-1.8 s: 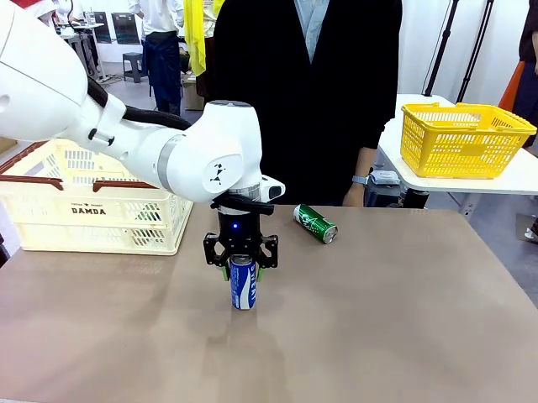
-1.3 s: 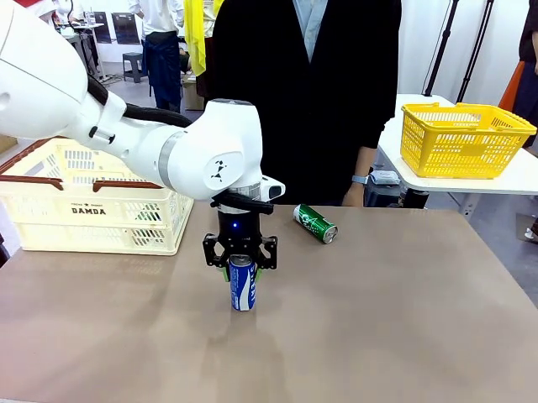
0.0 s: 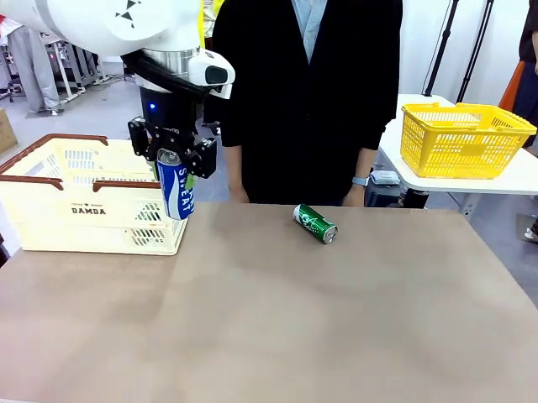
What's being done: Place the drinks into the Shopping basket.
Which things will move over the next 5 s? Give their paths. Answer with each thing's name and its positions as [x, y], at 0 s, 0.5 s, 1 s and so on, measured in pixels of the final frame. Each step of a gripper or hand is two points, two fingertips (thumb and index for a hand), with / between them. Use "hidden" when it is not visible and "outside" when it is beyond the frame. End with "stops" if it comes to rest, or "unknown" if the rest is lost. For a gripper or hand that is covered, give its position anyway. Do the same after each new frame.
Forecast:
blue Pocari Sweat can: [176, 185] [132, 149] [70, 115] [76, 151] [84, 168] [93, 177] [95, 188] [97, 198] hidden hidden hidden
robot's left gripper: [190, 189]/[163, 179] [163, 171]/[137, 160] [73, 106]/[46, 97] [84, 156]/[62, 153] [100, 173]/[78, 172] [107, 179]/[86, 178] [106, 191]/[86, 189] [106, 193]/[85, 191] [111, 186]/[78, 183] [113, 142]/[81, 146] [27, 55]/[23, 89]

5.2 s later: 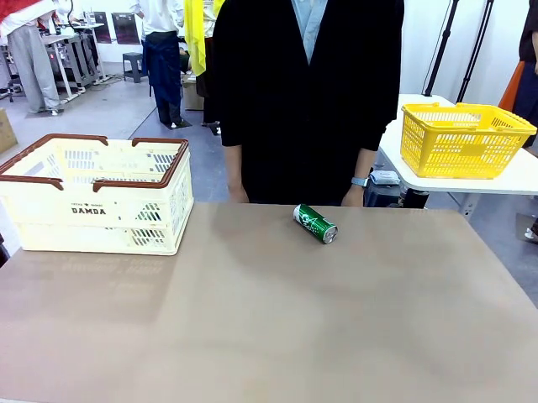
human hand on the left: [248, 208]/[245, 220] [254, 208]/[250, 220] [263, 207]/[259, 219] [271, 204]/[266, 217] [260, 201]/[255, 214] [244, 202]/[240, 215] [237, 204]/[233, 217] stops
human hand on the right: [341, 211]/[346, 222] [348, 210]/[352, 222] [354, 210]/[358, 222] [360, 210]/[364, 222] [355, 211]/[358, 222] [338, 210]/[342, 222] [332, 209]/[337, 221] stops
robot's left gripper: outside outside outside outside outside [193, 45]/[183, 94] [290, 149]/[260, 166] [301, 176]/[269, 184] [314, 179]/[279, 190] [328, 198]/[291, 203] [348, 197]/[313, 200]

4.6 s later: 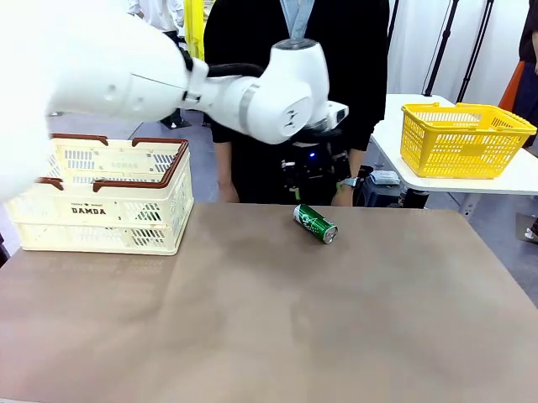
green soda can: [315, 223] [315, 223] [315, 223] [315, 223] [315, 223] [315, 223] [315, 223] [315, 224] [315, 225] [315, 209] [316, 183]
robot's left gripper: [336, 193]/[299, 197] [344, 202]/[309, 204] [333, 211]/[300, 212] [327, 211]/[294, 214] [325, 204]/[300, 218] [328, 206]/[304, 221] [324, 220]/[301, 235] [324, 220]/[305, 233] [322, 221]/[308, 230] [318, 214]/[303, 223] [326, 182]/[302, 186]

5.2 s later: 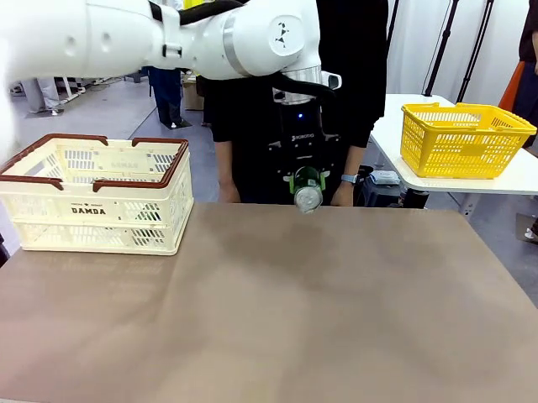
green soda can: [308, 189] [273, 215] [269, 223] [253, 200] [167, 147] [103, 123] [113, 133] [123, 147] [131, 179] [137, 205] [138, 210]
robot's left gripper: [320, 191]/[294, 193] [287, 212]/[261, 217] [284, 218]/[258, 224] [279, 207]/[253, 212] [163, 107]/[138, 116] [119, 124]/[97, 131] [132, 132]/[110, 138] [138, 143]/[117, 146] [151, 173]/[131, 176] [158, 197]/[138, 199] [159, 199]/[139, 201]

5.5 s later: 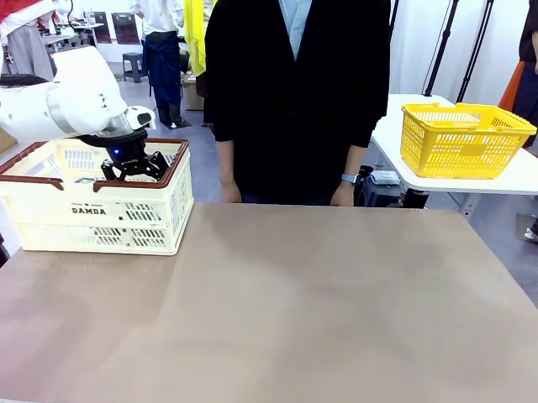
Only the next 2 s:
human hand on the left: [240, 202]/[236, 215] [239, 203]/[235, 216] [238, 204]/[235, 217] [229, 205]/[225, 217] [219, 207]/[216, 218]
human hand on the right: [331, 207]/[336, 218] [329, 207]/[334, 218] [327, 207]/[332, 218] [319, 208]/[324, 220] [311, 209]/[316, 221]
robot's left gripper: [164, 191]/[132, 195] [155, 169]/[124, 176] [99, 76]/[85, 111] [6, 124]/[22, 165] [6, 134]/[22, 174]

